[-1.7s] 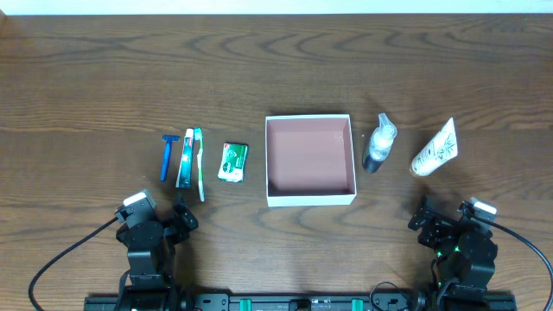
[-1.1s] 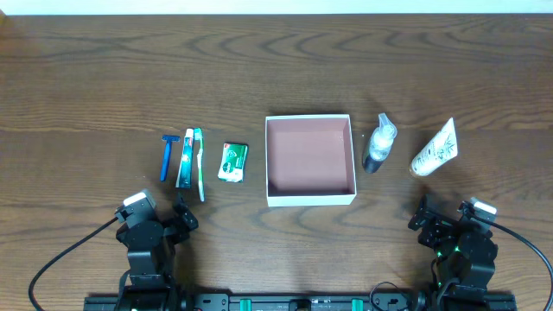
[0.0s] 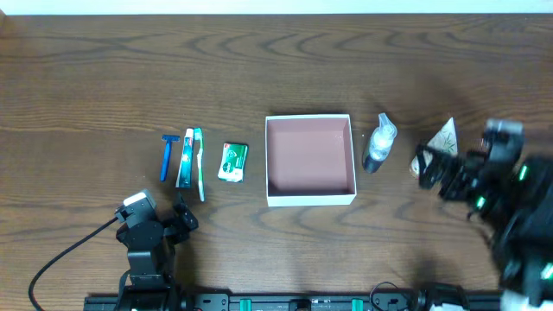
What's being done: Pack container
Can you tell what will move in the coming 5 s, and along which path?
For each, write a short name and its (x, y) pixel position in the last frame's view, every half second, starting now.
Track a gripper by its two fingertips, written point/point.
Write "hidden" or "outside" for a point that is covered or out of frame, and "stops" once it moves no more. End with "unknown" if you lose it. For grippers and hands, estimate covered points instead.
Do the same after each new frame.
white leaf-print tube: (436, 150) (436, 150) (436, 150) (434, 160) (396, 147) (358, 135) (335, 127) stops
robot's right gripper: (422, 144)/(466, 150) (431, 120)/(475, 134) (434, 131)/(465, 143) (445, 145)/(445, 145) (402, 130)/(402, 130) (345, 102)/(345, 102) (339, 115)/(339, 115) (331, 113)/(357, 112) (391, 86)/(429, 89) (366, 125)/(403, 127) (370, 137)/(392, 138)

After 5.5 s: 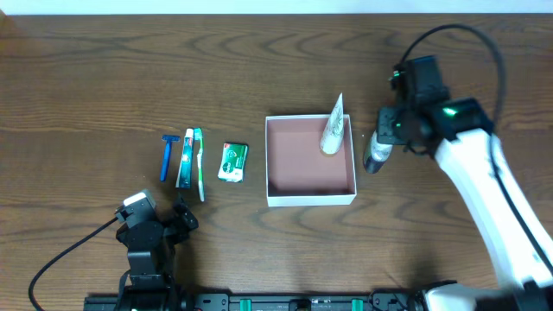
clear pump bottle: (380, 145) (380, 146) (380, 146) (383, 146) (379, 152) (354, 162) (341, 165) (338, 164) stops
robot's left gripper: (142, 202)/(182, 187) (142, 202)/(182, 187) (142, 202)/(182, 187) (142, 202)/(182, 187) (142, 202)/(182, 187) (142, 202)/(182, 187) (142, 202)/(182, 187) (142, 202)/(182, 187) (142, 202)/(182, 187) (141, 201)/(182, 186) (137, 190)/(180, 177)
robot's right gripper: (385, 125)/(401, 126) (379, 118)/(421, 120) (367, 138)/(396, 139) (373, 139)/(391, 139) (386, 138)/(405, 138) (346, 153)/(364, 152) (334, 152)/(350, 152) (328, 152)/(359, 152) (393, 117)/(441, 128) (474, 110)/(519, 140) (464, 109)/(508, 137)

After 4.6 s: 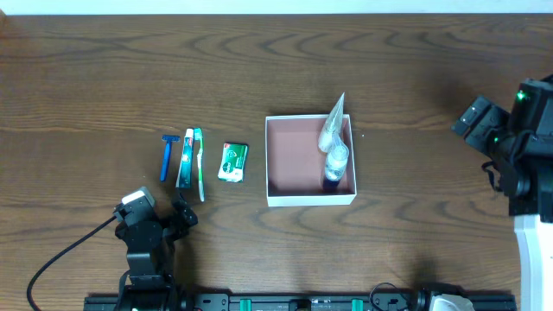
blue razor: (167, 155) (167, 155) (167, 155) (167, 155) (167, 155) (164, 159) (225, 122) (283, 151) (285, 156) stops
robot's left gripper: (140, 197)/(181, 183) (127, 179)/(173, 164) (135, 120)/(181, 115) (137, 137)/(172, 135) (160, 139)/(174, 140) (166, 142)/(168, 142) (235, 102)/(237, 102) (295, 135)/(297, 136) (285, 140)/(299, 142) (283, 129)/(299, 131) (175, 131)/(207, 130)

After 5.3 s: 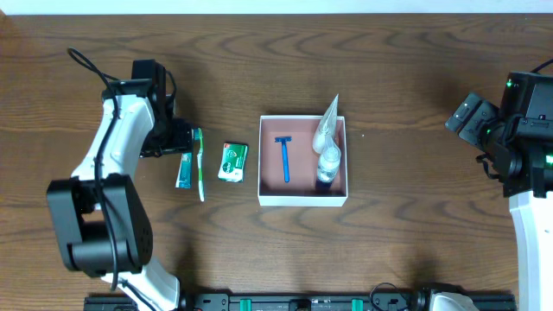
toothpaste tube: (186, 160) (185, 160) (179, 163) (212, 157) (277, 143) (292, 157) (304, 168) stops
robot's left gripper: (161, 141)/(191, 139) (171, 146)/(194, 146) (182, 153)/(187, 153) (211, 107)/(214, 107) (292, 126)/(295, 127) (298, 150)/(303, 151) (293, 140)/(305, 142) (190, 115)/(229, 114) (186, 148)/(214, 148) (199, 150)/(212, 150) (205, 156)/(206, 156)

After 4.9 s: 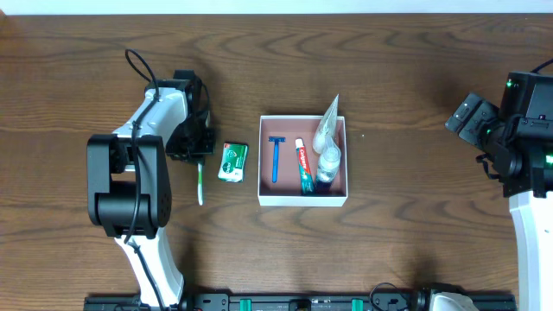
green toothbrush: (200, 167) (228, 134) (277, 153) (284, 162) stops
green and white soap packet: (232, 162) (232, 162) hidden hidden (232, 162) (232, 162) (232, 162) (230, 163) (226, 156) (278, 136) (286, 162)
robot's left gripper: (205, 152)/(206, 152) (235, 119)/(236, 119) (301, 133)/(302, 134) (293, 145)/(301, 147) (283, 119)/(304, 124) (204, 127)/(237, 132) (221, 148)/(250, 153) (229, 158)/(247, 161) (226, 149)/(243, 152) (280, 127)/(299, 133) (290, 156)/(307, 159)

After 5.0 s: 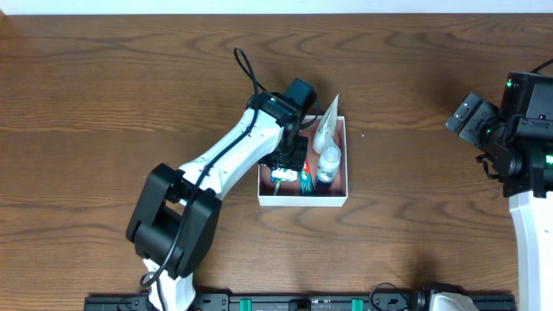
green toothbrush: (284, 162) (294, 162) stops
robot's left gripper: (290, 156)/(307, 159) (278, 144)/(317, 152) (221, 96)/(272, 105) (106, 121)/(172, 118) (104, 151)/(163, 145) (141, 191)/(188, 188) (151, 204)/(195, 201) stops
robot's right gripper: (463, 109)/(507, 137) (463, 109)/(507, 137) (463, 109)/(507, 137) (463, 109)/(507, 137) (463, 109)/(507, 137) (463, 109)/(507, 137) (463, 109)/(507, 137) (463, 109)/(507, 137) (463, 109)/(507, 137) (461, 127)/(505, 155) (411, 196)/(452, 210)

